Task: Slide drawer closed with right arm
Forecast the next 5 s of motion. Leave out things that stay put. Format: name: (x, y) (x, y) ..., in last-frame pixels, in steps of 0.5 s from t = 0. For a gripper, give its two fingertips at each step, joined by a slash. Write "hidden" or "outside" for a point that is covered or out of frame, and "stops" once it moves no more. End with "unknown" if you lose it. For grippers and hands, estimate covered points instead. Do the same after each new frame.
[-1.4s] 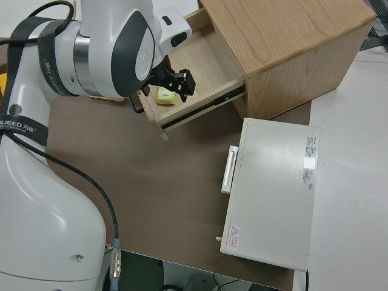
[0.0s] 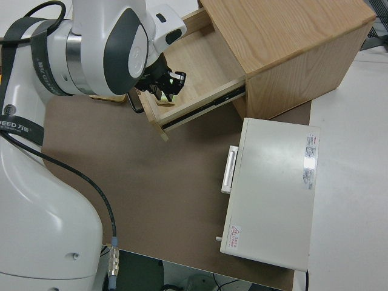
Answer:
wooden drawer with black handle: (184, 73) (184, 73) (184, 73) (184, 73) (184, 73) (184, 73) (185, 73) (188, 71) (202, 65) (217, 58) (232, 51)
green tissue pack: (167, 92) (167, 92) (167, 92) (167, 92) (167, 91) (168, 91) (168, 91) (172, 89) (187, 81) (203, 74) (218, 67)
black robot gripper: (159, 99)/(170, 101) (150, 98)/(157, 99) (137, 98)/(140, 98) (104, 104)/(107, 101) (77, 109)/(81, 105) (94, 106)/(98, 102) (111, 103)/(115, 100) (128, 99)/(132, 96) (142, 92)/(147, 89) (159, 86)/(164, 83) (179, 85)/(184, 82)

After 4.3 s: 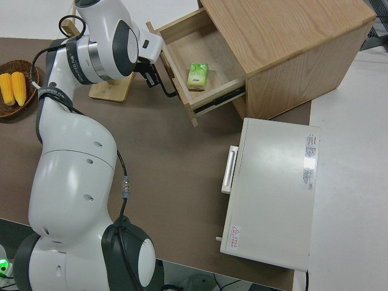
wooden drawer with black handle: (212, 60) (227, 53) (242, 46) (251, 42) (257, 40) stops
green tissue pack: (198, 76) (213, 69) (228, 62) hidden hidden hidden hidden hidden hidden hidden hidden
black robot gripper: (152, 87)/(157, 84) (172, 85)/(177, 82) (193, 84)/(197, 81) (204, 84)/(210, 81) (211, 84)/(216, 81) (214, 84)/(219, 81) (213, 84)/(219, 81) (202, 86)/(207, 83) (171, 92)/(175, 90) (153, 98)/(157, 97) (159, 105)/(168, 106)

